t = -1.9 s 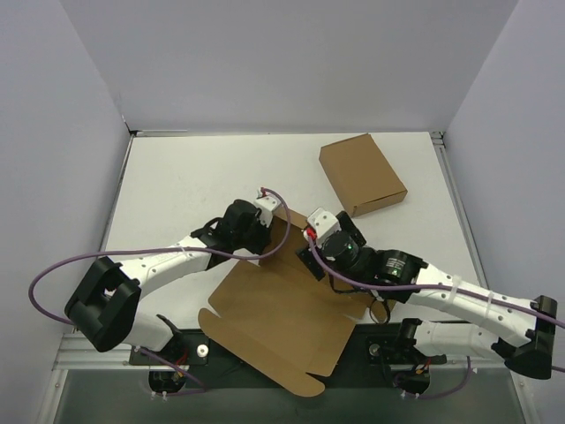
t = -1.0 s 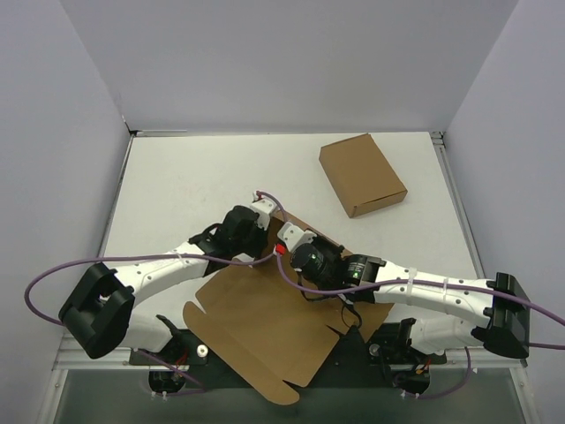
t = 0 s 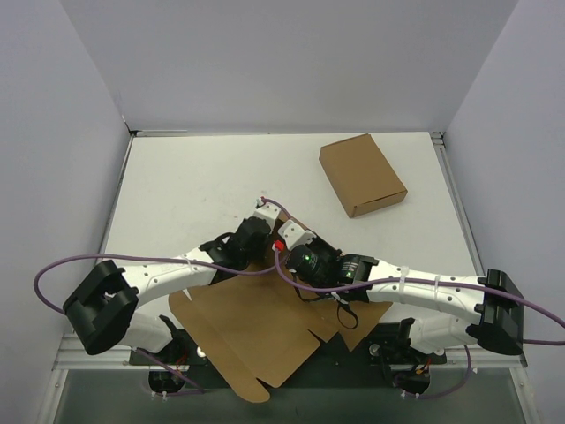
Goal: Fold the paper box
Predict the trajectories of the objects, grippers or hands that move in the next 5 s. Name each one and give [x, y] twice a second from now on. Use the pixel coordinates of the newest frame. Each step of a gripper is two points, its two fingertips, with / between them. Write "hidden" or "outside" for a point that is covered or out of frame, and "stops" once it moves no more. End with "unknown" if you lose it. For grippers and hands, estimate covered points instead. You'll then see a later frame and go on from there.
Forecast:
unfolded brown cardboard box: [274, 303] [271, 301] [271, 301] [270, 302] [268, 303] [268, 306] [268, 306] [274, 303] [282, 286] [286, 276] [284, 288]
robot's left gripper: [259, 237]/[260, 238] [258, 235]/[260, 235] [257, 235]/[259, 235] [255, 234]/[262, 236] [251, 234]/[267, 241] [255, 234]/[270, 243] [260, 238]/[265, 241] [261, 239]/[266, 242] [244, 243]/[249, 245] [240, 249]/[245, 250] [235, 254]/[240, 255]
robot's right gripper: [318, 244]/[321, 241] [317, 244]/[320, 242] [316, 244]/[319, 241] [316, 245]/[319, 243] [317, 255]/[320, 252] [316, 257]/[318, 254] [315, 256]/[318, 253] [317, 255]/[320, 252] [319, 255]/[347, 239] [338, 242]/[370, 239] [332, 239]/[364, 235]

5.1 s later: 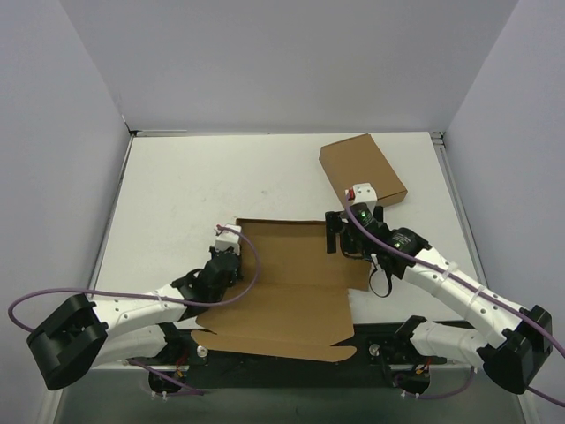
unfolded brown cardboard box: [283, 289] [278, 310] [278, 310] [277, 310] [277, 309] [277, 308] [277, 308] [276, 305] [280, 300] [288, 293] [290, 290]
robot's right gripper: [330, 238]/[362, 235] [325, 219]/[355, 223] [337, 230]/[364, 237] [321, 239]/[346, 248] [318, 248]/[342, 256] [332, 253]/[357, 262] [320, 253]/[346, 262] [310, 244]/[330, 257] [314, 235]/[322, 243] [317, 227]/[318, 230] [323, 223]/[331, 238]

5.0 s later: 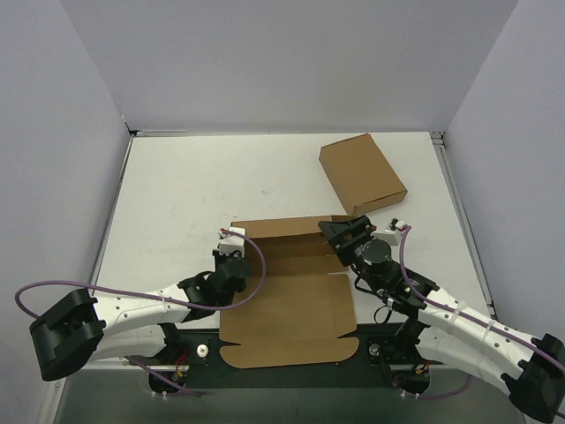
unfolded brown cardboard box: [290, 290] [291, 287] [292, 283] [293, 280] [293, 277] [292, 277] [292, 277] [288, 277] [279, 280] [276, 281] [274, 284]
robot's right gripper: [321, 223]/[329, 237] [329, 257]/[348, 267] [329, 264]/[352, 270] [328, 258]/[352, 263] [327, 253]/[345, 254] [316, 254]/[333, 251] [306, 258]/[322, 253] [299, 259]/[320, 252] [279, 264]/[304, 250] [356, 203]/[383, 211] [347, 232]/[365, 245]

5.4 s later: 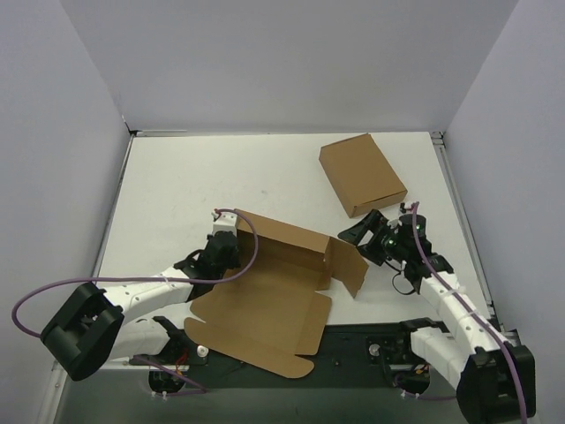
unfolded brown cardboard box: [269, 290] [267, 288] [271, 272] [271, 271] [268, 272] [276, 272] [268, 281] [267, 285] stops
robot's right gripper: [340, 234]/[355, 248] [352, 240]/[370, 252] [350, 250]/[372, 255] [342, 243]/[359, 243] [327, 254]/[330, 252] [320, 255]/[325, 254] [316, 263]/[334, 260] [322, 226]/[354, 221] [348, 248]/[374, 249] [326, 260]/[350, 254] [315, 262]/[339, 249]

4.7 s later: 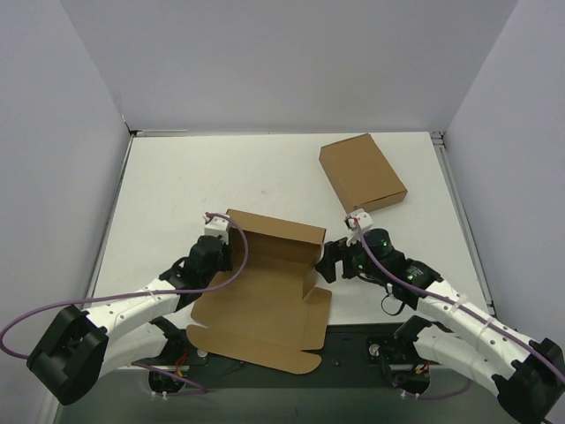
unfolded brown cardboard box: [262, 290] [270, 284] [275, 279] [279, 275] [279, 273] [282, 275] [286, 277] [286, 277] [290, 274] [289, 269] [290, 265]
robot's left gripper: [228, 248]/[231, 249] [230, 248]/[233, 248] [231, 248]/[234, 249] [231, 247]/[234, 247] [231, 246]/[237, 248] [226, 235]/[247, 242] [221, 212]/[244, 219] [231, 214]/[254, 221] stops
robot's right gripper: [317, 266]/[341, 255] [313, 259]/[337, 245] [311, 245]/[335, 231] [305, 240]/[323, 228] [312, 233]/[322, 228] [315, 230]/[322, 227] [315, 230]/[321, 227] [315, 229]/[322, 226] [315, 222]/[321, 220] [317, 219]/[323, 218] [316, 225]/[326, 224]

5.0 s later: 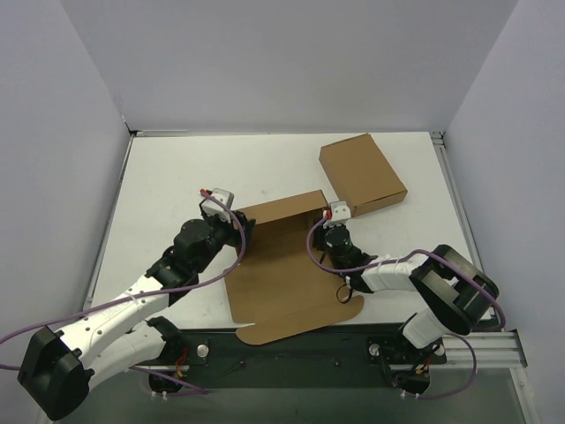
unfolded brown cardboard box: [290, 265] [292, 261] [295, 258] [297, 257] [297, 256] [297, 255] [297, 255] [296, 256] [294, 258] [292, 261] [292, 262]
robot's left gripper: [234, 213]/[254, 219] [234, 212]/[254, 219] [234, 210]/[254, 218] [242, 205]/[264, 217] [271, 203]/[286, 224] [273, 201]/[283, 220] [277, 202]/[279, 207] [277, 204]/[277, 204] [268, 209]/[268, 209] stops
robot's right gripper: [316, 225]/[326, 224] [312, 225]/[327, 221] [314, 224]/[330, 219] [310, 223]/[325, 217] [309, 225]/[324, 220] [310, 223]/[325, 218] [308, 225]/[328, 219] [327, 213]/[352, 208] [336, 213]/[356, 211] [330, 221]/[349, 217] [321, 214]/[338, 205]

